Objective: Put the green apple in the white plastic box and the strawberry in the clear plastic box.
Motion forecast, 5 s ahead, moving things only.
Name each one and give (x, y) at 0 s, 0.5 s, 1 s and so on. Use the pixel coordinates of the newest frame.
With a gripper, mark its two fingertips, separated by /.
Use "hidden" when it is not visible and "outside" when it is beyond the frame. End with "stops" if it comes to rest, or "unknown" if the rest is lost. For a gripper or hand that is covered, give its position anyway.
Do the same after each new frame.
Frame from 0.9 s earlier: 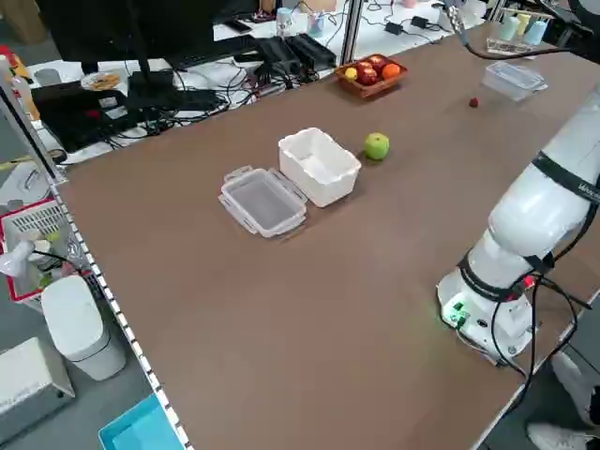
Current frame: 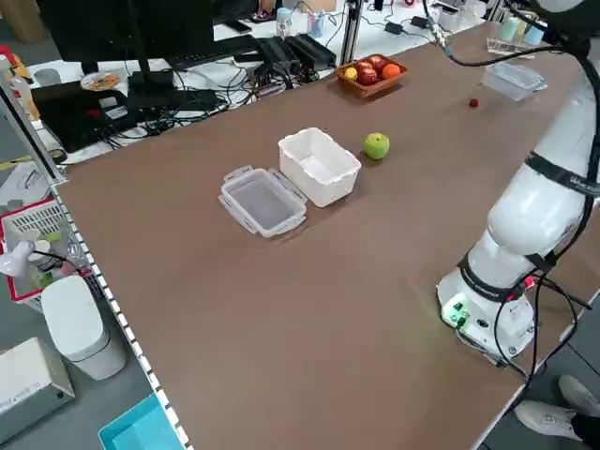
green apple: (377, 146) (377, 146) (377, 146) (377, 146) (377, 146) (375, 140) (369, 123) (359, 111) (328, 117) (327, 130) (327, 142)
small red strawberry: (473, 102) (473, 102) (473, 102) (473, 102) (473, 102) (473, 102) (473, 102) (473, 102) (473, 102) (482, 87) (490, 71)
left gripper: outside outside outside (376, 129)/(389, 116) (374, 140)/(386, 126) (371, 140)/(381, 126) (367, 125)/(374, 111) (357, 115)/(363, 100) (326, 121)/(334, 106) (326, 134)/(333, 118) (325, 147)/(333, 131)
right gripper: outside outside outside (471, 79)/(485, 76) (471, 93)/(484, 89) (471, 103)/(483, 99) (471, 106)/(481, 103) (472, 108)/(479, 106) (472, 107)/(479, 105) (479, 91)/(487, 88) (487, 74)/(495, 72)

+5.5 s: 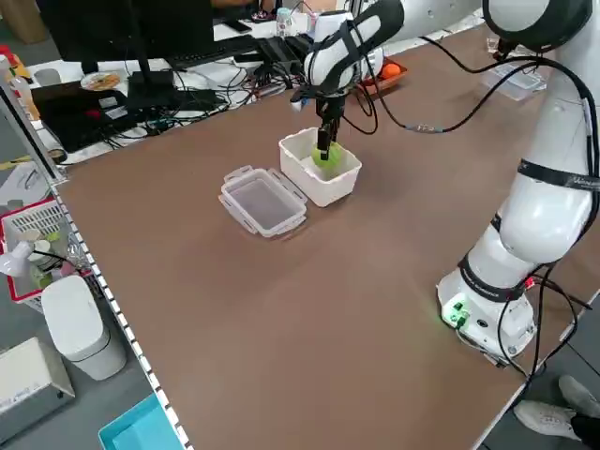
green apple: (326, 155) (325, 177) stops
small red strawberry: (498, 55) (510, 61) (512, 70) (511, 81) stops
left gripper: (324, 159)/(332, 143) (324, 141)/(333, 127) outside outside outside outside outside outside outside outside outside
right gripper: (495, 58)/(502, 55) (507, 64)/(514, 61) (509, 68)/(517, 66) (509, 73)/(517, 70) outside outside outside outside outside outside outside

